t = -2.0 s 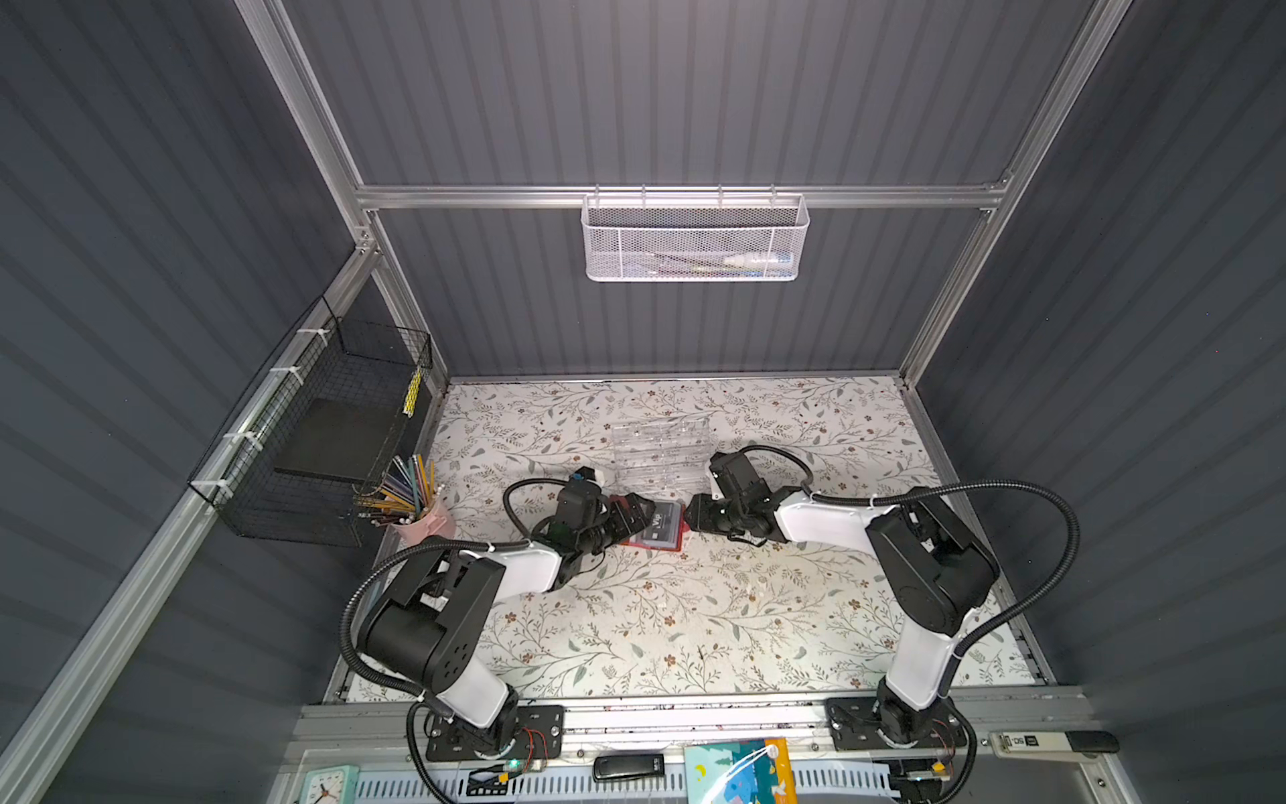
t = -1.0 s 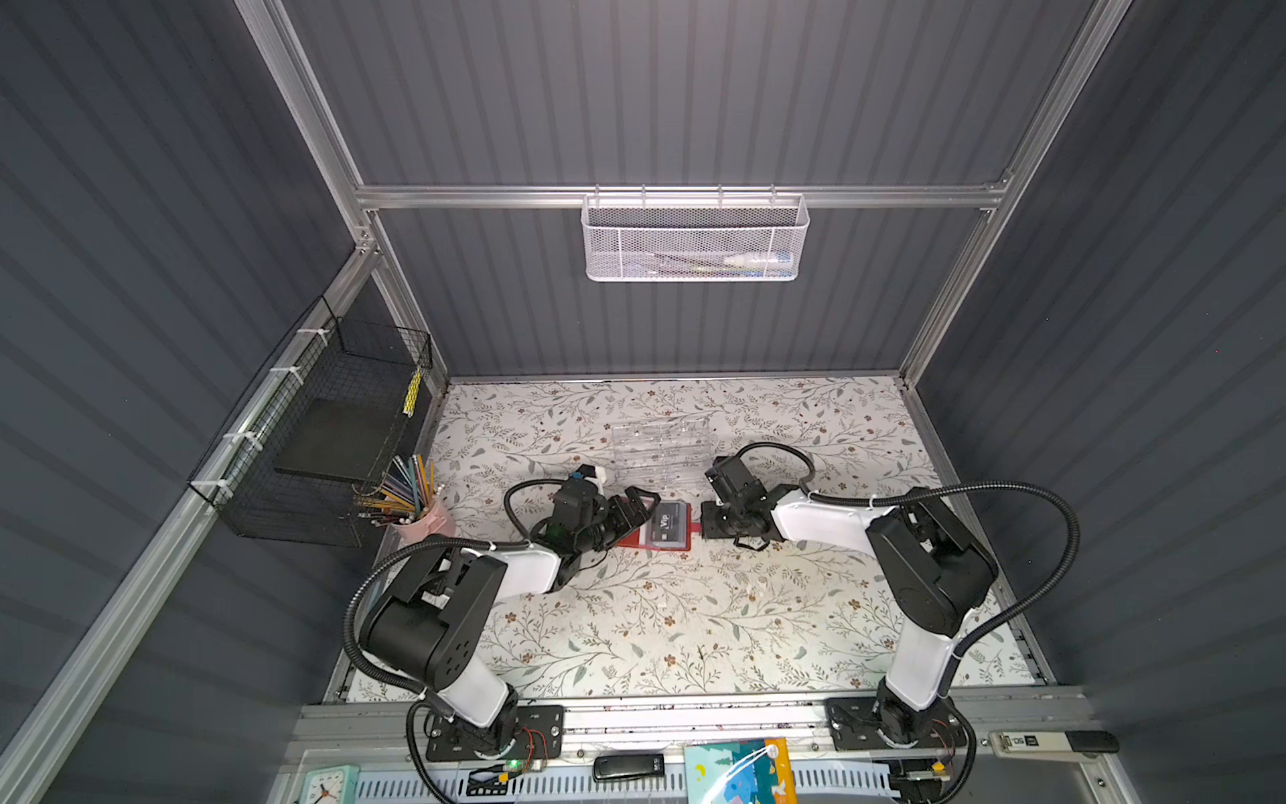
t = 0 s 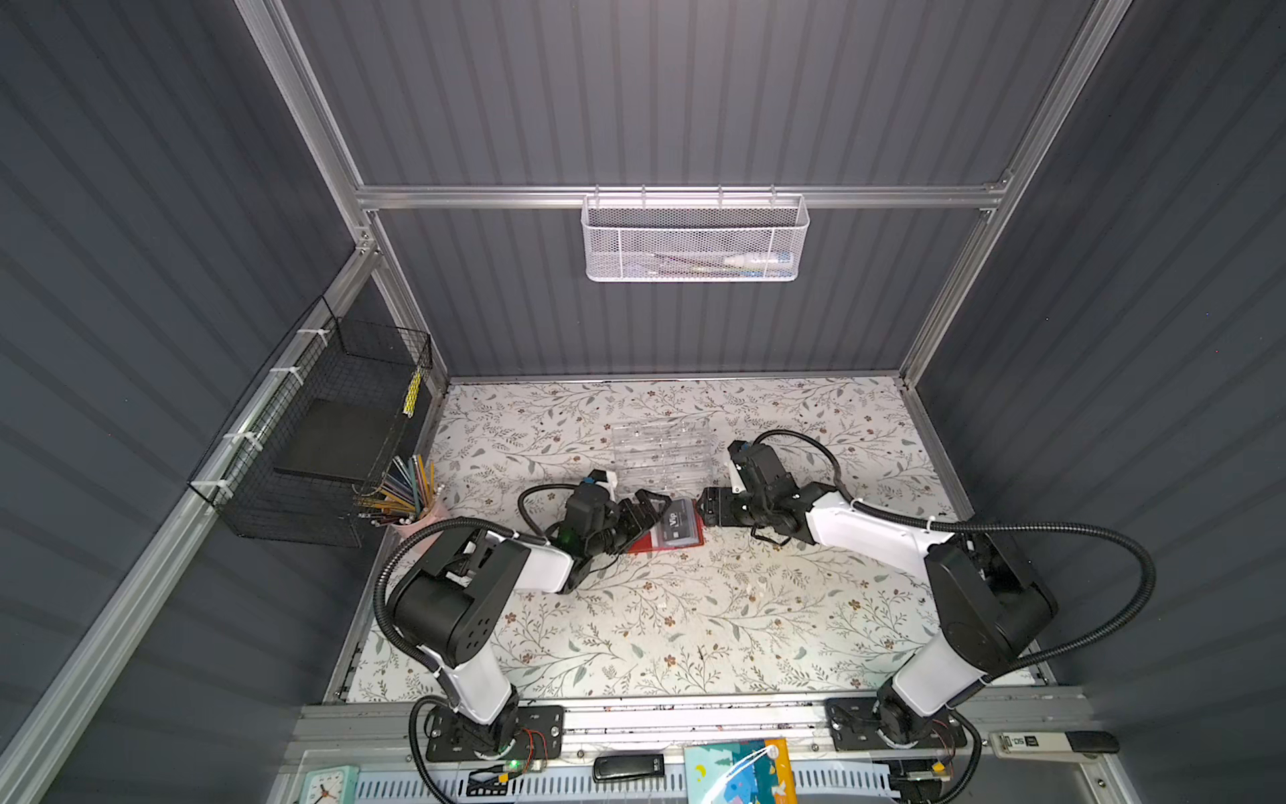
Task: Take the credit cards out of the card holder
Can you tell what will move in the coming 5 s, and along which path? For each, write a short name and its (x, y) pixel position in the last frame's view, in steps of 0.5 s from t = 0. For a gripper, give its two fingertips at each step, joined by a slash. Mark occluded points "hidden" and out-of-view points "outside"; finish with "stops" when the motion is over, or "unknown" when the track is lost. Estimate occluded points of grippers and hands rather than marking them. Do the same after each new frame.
robot's right gripper: (695, 503)/(728, 502) (675, 499)/(706, 505) (669, 503)/(697, 512) stops

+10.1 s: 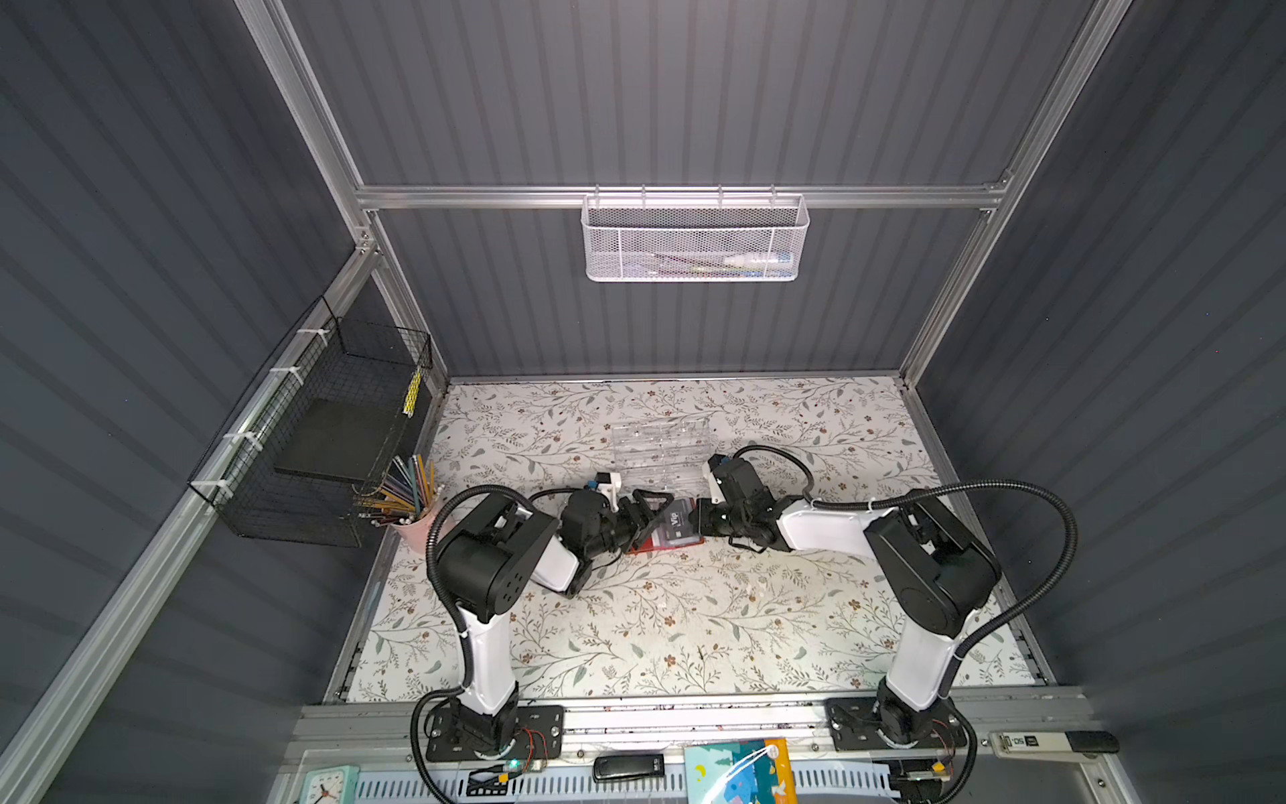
robot's left gripper: (661, 519)/(673, 498) (660, 523)/(675, 504) (661, 523)/(675, 505) (663, 522)/(675, 506) (664, 523)/(674, 509) (665, 522)/(673, 511) (666, 523)/(671, 516) stops

